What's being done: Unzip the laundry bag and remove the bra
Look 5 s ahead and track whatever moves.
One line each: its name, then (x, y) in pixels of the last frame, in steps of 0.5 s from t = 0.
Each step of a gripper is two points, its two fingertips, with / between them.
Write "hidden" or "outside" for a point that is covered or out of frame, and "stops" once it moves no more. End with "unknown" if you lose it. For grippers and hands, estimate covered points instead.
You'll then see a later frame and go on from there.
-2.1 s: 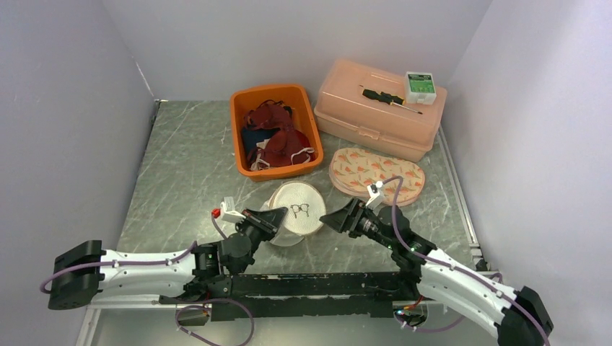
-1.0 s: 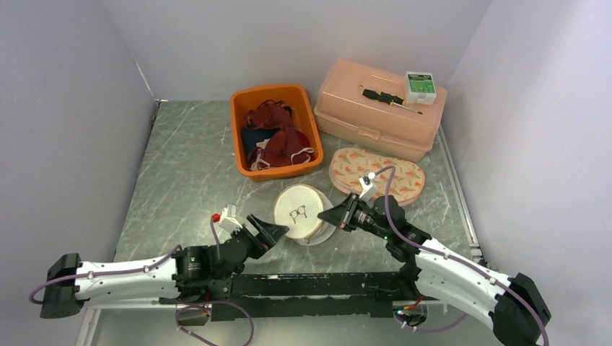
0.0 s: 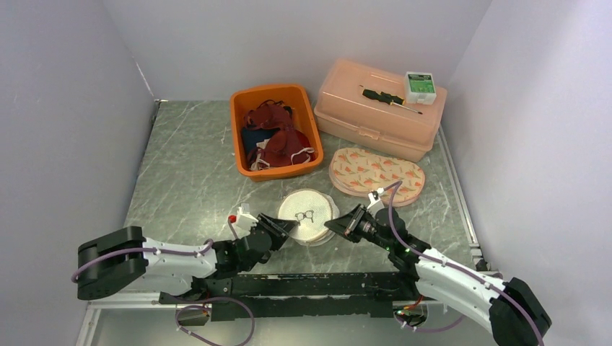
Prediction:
robot's left gripper: (293, 226)/(296, 221) (297, 216)/(297, 216) (285, 212)/(285, 212) (290, 209)/(290, 209) (290, 210)/(290, 210) (290, 211)/(290, 211) (290, 211)/(290, 211) (292, 211)/(292, 211) (294, 208)/(294, 208) (296, 200)/(312, 195) (282, 228)/(300, 217)
robot's right gripper: (326, 224)/(326, 224) (325, 215)/(340, 217) (326, 217)/(337, 215) (312, 235)/(319, 229) (308, 230)/(316, 225) (307, 230)/(312, 227) (309, 228)/(309, 228) (321, 223)/(321, 223) (328, 225)/(329, 225) (323, 237)/(323, 236) (319, 236)/(319, 236)

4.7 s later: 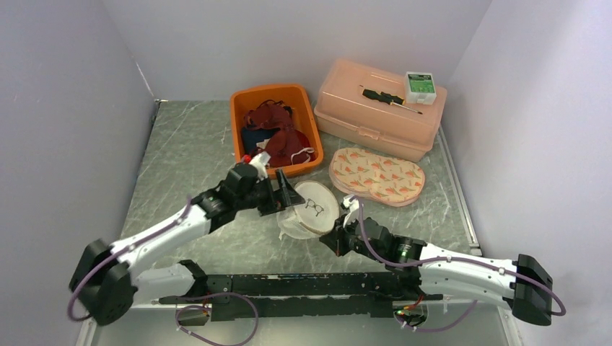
round white mesh laundry bag: (309, 210) (310, 209) (310, 208) (309, 205) (312, 203) (324, 206) stops
robot's left gripper: (285, 207)/(304, 200) (293, 234)/(310, 225) (307, 221)/(311, 219) (305, 216)/(305, 215) (301, 212)/(302, 212) (322, 201)/(322, 201) (307, 214)/(307, 214) (290, 220)/(308, 217) (305, 237)/(323, 226) (309, 225)/(320, 216) (318, 220)/(318, 220)
robot's right gripper: (321, 237)/(321, 237) (317, 236)/(318, 236) (317, 234)/(317, 234) (323, 232)/(323, 231) (331, 223)/(331, 223) (325, 231)/(326, 230) (325, 236)/(326, 235) (331, 233)/(332, 232) (327, 234)/(327, 233) stops

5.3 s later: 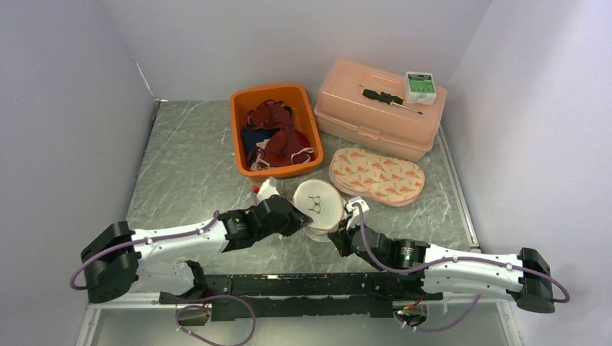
round white mesh laundry bag: (319, 209) (316, 206) (308, 213) (302, 215) (303, 214) (305, 214) (304, 214) (314, 213) (318, 213) (311, 213) (311, 211)
robot's left gripper: (310, 219)/(310, 219) (302, 208)/(302, 208) (299, 214)/(299, 214) (279, 214)/(296, 211) (294, 239)/(312, 230) (300, 226)/(301, 226) (296, 224)/(296, 224) (305, 202)/(305, 202) (297, 216)/(310, 214) (287, 230)/(305, 225) (295, 233)/(310, 226)
robot's right gripper: (330, 233)/(330, 233) (329, 227)/(330, 227) (313, 241)/(313, 241) (315, 241)/(316, 241) (310, 239)/(311, 239) (309, 241)/(310, 241) (322, 234)/(322, 233) (328, 229)/(329, 229) (315, 242)/(316, 242) (313, 239)/(314, 239) (310, 238)/(311, 238)

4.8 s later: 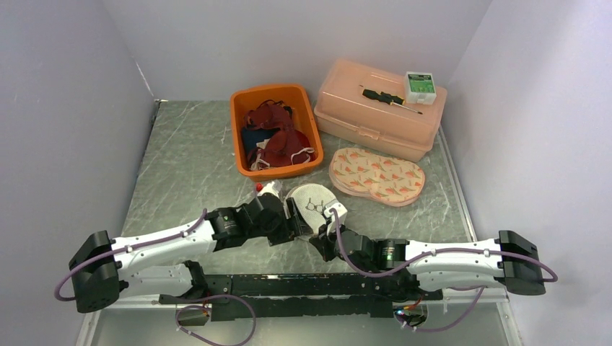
robot's left gripper: (294, 237)/(312, 231) (301, 228)/(306, 225) (300, 218)/(300, 218) (307, 202)/(307, 202) (294, 217)/(307, 217) (292, 243)/(310, 235) (304, 228)/(309, 224) (301, 216)/(301, 216) (303, 208)/(303, 208) (289, 216)/(306, 210) (292, 231)/(312, 221)
robot's right gripper: (311, 238)/(311, 238) (310, 238)/(311, 238) (326, 231)/(327, 231) (331, 228)/(332, 228) (319, 243)/(320, 243) (313, 240)/(314, 239) (311, 237)/(312, 237) (323, 234)/(324, 234) (337, 222)/(337, 222) (324, 232)/(324, 231) (316, 229)/(316, 228)

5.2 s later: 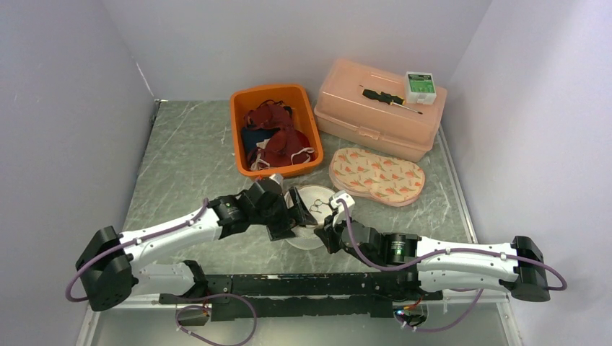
robot's left gripper: (295, 234)/(316, 222) (298, 221)/(308, 213) (298, 217)/(298, 217) (291, 222)/(302, 213) (273, 218)/(293, 210) (287, 184)/(306, 185) (287, 193)/(293, 193) (285, 199)/(285, 199) (278, 210)/(278, 210) (278, 211)/(278, 211) (257, 214)/(278, 210)
robot's right gripper: (316, 229)/(316, 229) (313, 231)/(313, 230) (315, 232)/(316, 232) (313, 234)/(326, 226) (325, 221)/(341, 214) (325, 222)/(340, 216) (322, 225)/(337, 218) (328, 209)/(346, 205) (326, 222)/(340, 227) (319, 232)/(323, 233) (316, 205)/(317, 205)

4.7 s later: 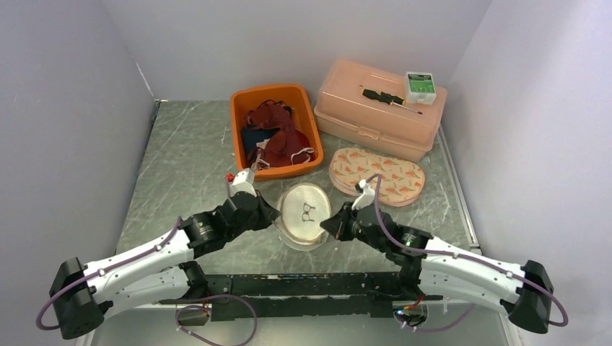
round white mesh laundry bag: (304, 216) (314, 224) (317, 232) (319, 236) (320, 235) (314, 229) (291, 212) (297, 216) (300, 211) stops
robot's left gripper: (278, 212)/(278, 212) (251, 209)/(275, 210) (267, 221)/(288, 229) (271, 219)/(290, 226) (285, 223)/(294, 228) (288, 222)/(288, 222) (275, 217)/(275, 217) (270, 220)/(272, 220) (249, 217)/(266, 213) (273, 191)/(294, 193) (279, 198)/(295, 199)
robot's right gripper: (323, 223)/(323, 223) (321, 222)/(322, 221) (332, 229)/(333, 229) (338, 233)/(338, 233) (339, 233)/(340, 233) (331, 222)/(332, 222) (308, 200)/(309, 200) (321, 211)/(323, 210) (321, 209)/(335, 203) (325, 218)/(337, 211) (325, 221)/(337, 214)

